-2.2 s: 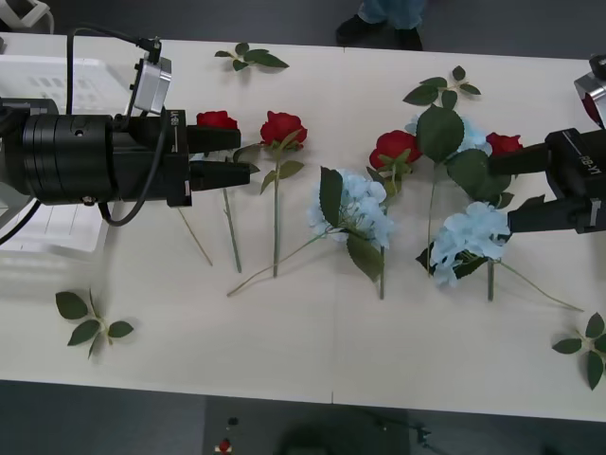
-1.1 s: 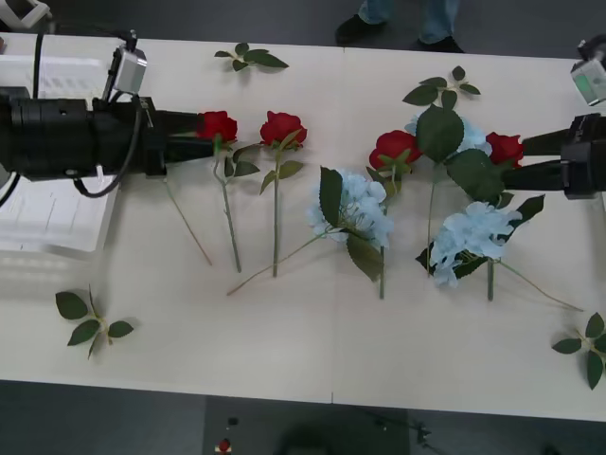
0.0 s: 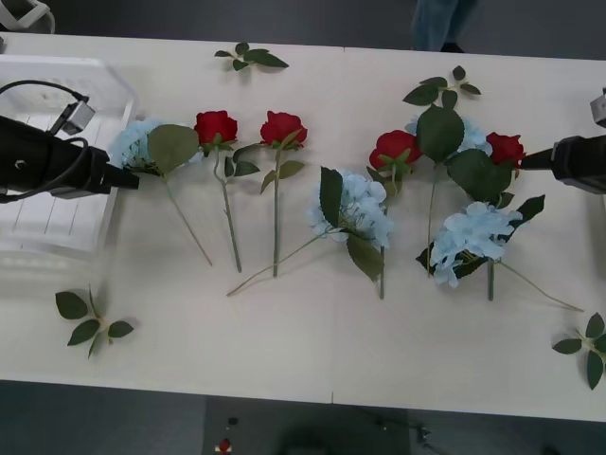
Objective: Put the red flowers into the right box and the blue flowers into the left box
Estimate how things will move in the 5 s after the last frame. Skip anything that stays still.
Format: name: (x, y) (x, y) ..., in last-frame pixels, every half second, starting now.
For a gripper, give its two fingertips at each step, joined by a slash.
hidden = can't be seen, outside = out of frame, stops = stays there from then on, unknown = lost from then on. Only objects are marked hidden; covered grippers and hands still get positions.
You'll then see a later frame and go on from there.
blue hydrangea: (163, 171) (163, 171) (164, 171) (177, 161) (152, 110) (79, 72) (58, 115) (38, 157) stops
red rose: (502, 197) (502, 197) (503, 197) (506, 198) (529, 183) (558, 161) hidden hidden hidden hidden hidden
robot's left gripper: (136, 183)/(112, 188) (173, 181)/(137, 182) (199, 200)/(161, 200) (192, 207)/(177, 206) (175, 162)/(174, 162) (41, 93)/(41, 93) outside (9, 158)/outside (144, 171)/(103, 151) (218, 172)/(172, 161) (250, 188)/(204, 176)
robot's right gripper: (526, 164)/(564, 178) (501, 167)/(539, 184) (485, 181)/(526, 191) (499, 179)/(512, 183) (505, 186)/(505, 186) outside outside outside outside outside outside

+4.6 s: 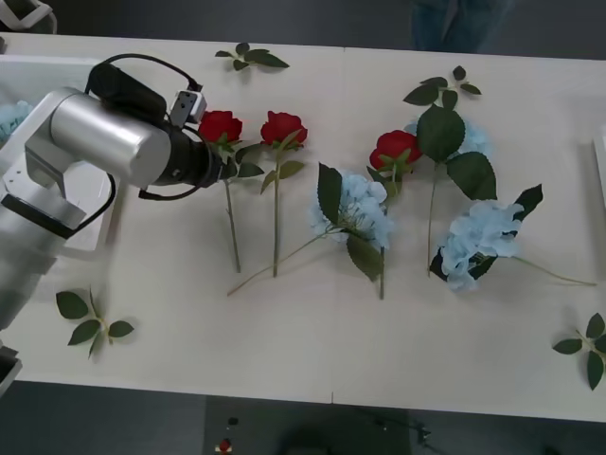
blue hydrangea: (493, 245) (493, 245) (493, 245) (493, 245) (493, 244) (493, 235) (524, 183) (543, 127) (489, 99) (435, 72) (384, 51)
red rose: (228, 171) (228, 171) (225, 171) (234, 164) (236, 162) (233, 165) (209, 181) (186, 195) stops
robot's left gripper: (225, 171)/(178, 161) (248, 198)/(203, 185) (233, 204)/(217, 200) (252, 190)/(227, 185) (248, 187)/(222, 181) (231, 184)/(231, 184) (190, 213)/(190, 213) (199, 221)/(169, 212) (237, 146)/(205, 139) (225, 123)/(193, 116) (293, 138)/(262, 122)
robot's right gripper: outside outside (538, 270)/(558, 230) (508, 286)/(526, 245) (487, 265)/(498, 240) (490, 250)/(491, 250) (537, 199)/(537, 199) (520, 143)/(520, 143) (444, 107)/(444, 107) (418, 71)/(418, 71) (351, 77)/(352, 77)

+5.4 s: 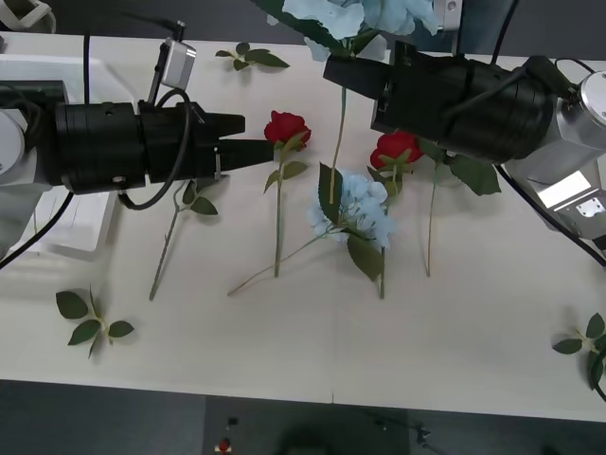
blue hydrangea: (347, 42) (347, 40) (347, 40) (345, 40) (337, 35) (231, 29) (127, 25) hidden hidden (23, 114) (23, 114)
robot's left gripper: (270, 149)/(246, 125) (314, 165)/(291, 133) (357, 162)/(330, 126) (350, 147)/(342, 135) (343, 137)/(343, 137) (297, 133)/(297, 133) (102, 96)/(102, 96) outside outside (117, 155)/(84, 136) (187, 190)/(149, 172)
robot's right gripper: (325, 60)/(325, 60) (325, 59)/(325, 59) (325, 59)/(325, 59) (325, 59)/(325, 59) (325, 59)/(325, 58) (319, 65)/(332, 48) (350, 70)/(366, 55) (443, 104)/(469, 109) (451, 139)/(489, 165) (435, 153)/(476, 180) (401, 161)/(442, 185)

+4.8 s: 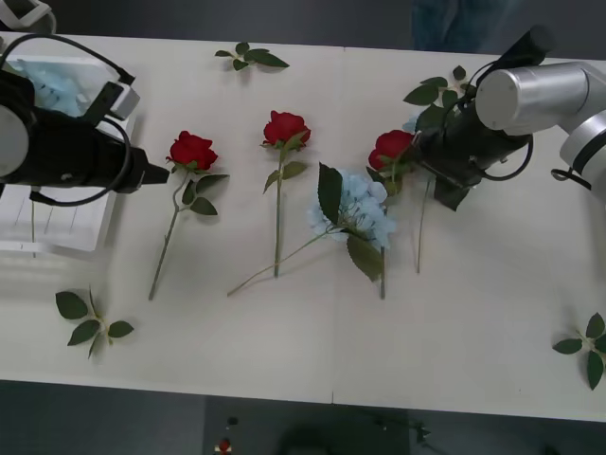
blue hydrangea: (438, 165) (438, 159) (438, 159) (439, 159) (441, 154) (449, 127) (453, 84) (500, 65) (502, 63) (498, 77) (495, 95)
red rose: (186, 195) (186, 195) (186, 195) (186, 195) (186, 185) (189, 134) (191, 80) (217, 71) (281, 30) (299, 17) (303, 15)
robot's left gripper: (164, 174)/(127, 157) (208, 198)/(169, 180) (209, 177)/(167, 163) (185, 203)/(146, 191) (187, 213)/(169, 209) (202, 173)/(202, 172) (186, 91)/(186, 91) (212, 93)/(212, 93) (292, 22)/(291, 22) (307, 66)/(307, 65) (308, 42)/(308, 41)
robot's right gripper: (404, 161)/(445, 186) (410, 160)/(452, 183) (414, 167)/(456, 189) (412, 170)/(445, 187) (427, 177)/(427, 177) (447, 157)/(448, 158) (441, 106)/(442, 106) (481, 86)/(481, 86) (483, 90)/(483, 89) (470, 104)/(470, 104) (477, 114)/(477, 114)

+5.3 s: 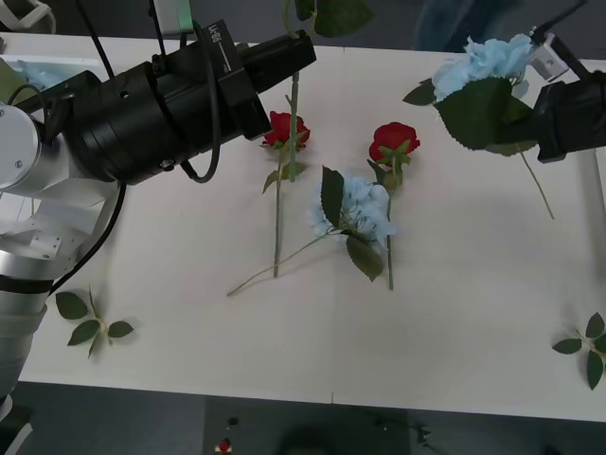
blue hydrangea: (493, 106) (473, 141) (452, 175) (439, 196) stops
red rose: (305, 13) (317, 17) (329, 21) (355, 33) (394, 37) (397, 33) (400, 34) (454, 23) (494, 14) hidden hidden
robot's left gripper: (308, 40)/(308, 40) (308, 40)/(308, 40) (316, 32)/(316, 31) (366, 77)/(366, 77) (404, 75)/(404, 74) (404, 77)/(404, 77) (397, 82)/(387, 78) (275, 111)/(256, 99) (231, 167)/(209, 152) (279, 170)/(256, 159) (266, 182)/(240, 173)
robot's right gripper: (494, 134)/(495, 133) (490, 158)/(500, 133) (482, 145)/(470, 114) (418, 198)/(409, 151) (367, 189)/(366, 147) (355, 185)/(355, 166) (355, 171)/(355, 170) (378, 134)/(378, 133) (523, 122)/(524, 122) outside outside

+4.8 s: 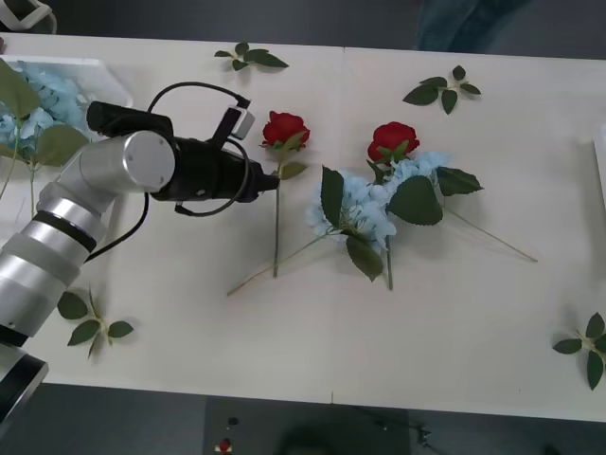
red rose: (283, 173) (283, 173) (281, 173) (279, 174) (278, 174) (245, 190) (219, 204) (217, 206) (217, 206) (218, 206) (223, 209)
robot's left gripper: (276, 181)/(251, 170) (278, 182)/(249, 174) (293, 194)/(263, 185) (280, 206)/(258, 199) (269, 208)/(261, 205) (231, 214)/(231, 214) (210, 243)/(191, 235) (222, 205)/(178, 190) (244, 187)/(200, 173) (245, 212)/(203, 194) (241, 215)/(224, 207)
robot's right gripper: outside outside outside outside (590, 153)/outside (538, 151)/(568, 127) (508, 142)/(515, 120) (484, 164)/(480, 134) (467, 206)/(483, 165) (444, 225)/(463, 186) (441, 224)/(464, 188)

